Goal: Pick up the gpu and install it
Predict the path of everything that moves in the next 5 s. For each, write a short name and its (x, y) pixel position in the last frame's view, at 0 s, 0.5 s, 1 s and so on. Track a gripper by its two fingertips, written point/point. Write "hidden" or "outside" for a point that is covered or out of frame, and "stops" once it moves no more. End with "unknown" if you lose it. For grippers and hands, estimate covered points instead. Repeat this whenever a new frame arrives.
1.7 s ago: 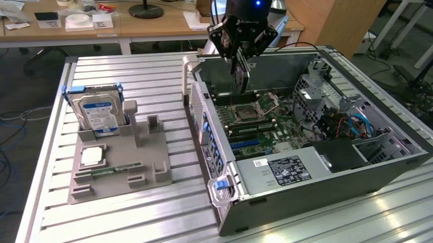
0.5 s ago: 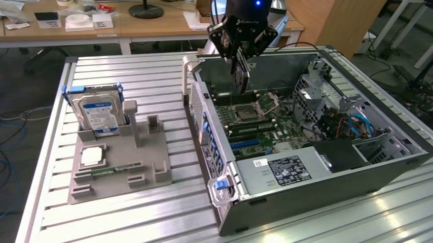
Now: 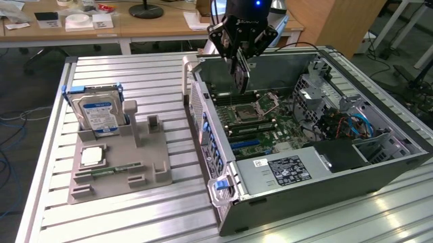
graphics card: (241, 69) (241, 69) (241, 69) (242, 69) (245, 69) (251, 69) (259, 70) (268, 70) (276, 70) (284, 71) (290, 71)
gripper: (239, 71)/(231, 71) (239, 71)/(231, 71) (239, 71)/(231, 71) (239, 71)/(231, 71) (244, 70)/(235, 71) (250, 71)/(241, 72) (256, 73)/(248, 73) (265, 72)/(257, 73) (273, 72)/(265, 73) (281, 72)/(274, 73) (289, 73)/(281, 73)

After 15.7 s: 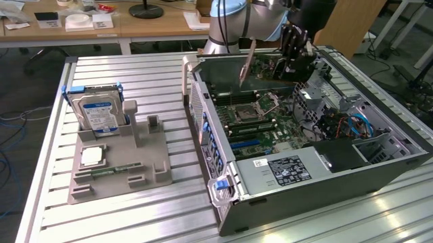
graphics card: (278, 68) (279, 68) (279, 69) (279, 70) (280, 71) (280, 72) (280, 73) (279, 75) (279, 78) (279, 80) (278, 82)
gripper: (281, 73)/(284, 78) (281, 73)/(284, 78) (280, 73)/(284, 78) (280, 74)/(284, 79) (280, 74)/(284, 79) (280, 75)/(285, 80) (281, 76)/(285, 80) (281, 78)/(285, 83) (281, 80)/(286, 84) (281, 83)/(285, 88) (280, 85)/(284, 90)

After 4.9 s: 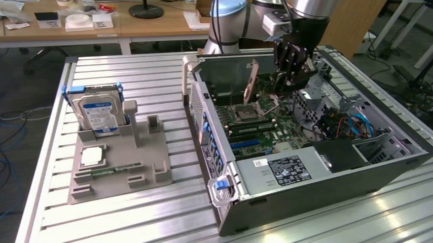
graphics card: (278, 81) (276, 84) (274, 87) (272, 89) (271, 92) (272, 95) (272, 98) (269, 101) (262, 108) (261, 110) (261, 112)
gripper: (280, 84)/(284, 89) (279, 87)/(283, 92) (275, 89)/(279, 94) (274, 92)/(277, 97) (274, 94)/(277, 100) (275, 97)/(278, 102) (277, 100)/(280, 106) (274, 102)/(278, 107) (268, 109)/(271, 115) (266, 112)/(269, 117) (265, 114)/(269, 120)

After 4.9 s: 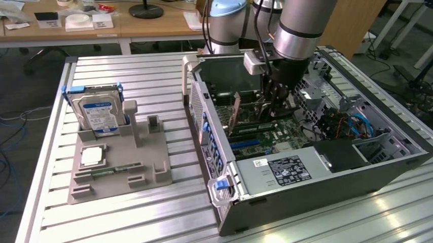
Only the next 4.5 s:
graphics card: (261, 111) (259, 113) (257, 115) (257, 116) (255, 118) (253, 120) (252, 122) (250, 124) (249, 125) (247, 126)
gripper: (266, 114)/(269, 119) (263, 116)/(266, 121) (262, 117)/(265, 123) (262, 119)/(265, 125) (260, 121)/(263, 127) (259, 123)/(262, 129) (257, 124)/(260, 130) (256, 125)/(259, 131) (254, 127)/(257, 133) (253, 129)/(256, 134)

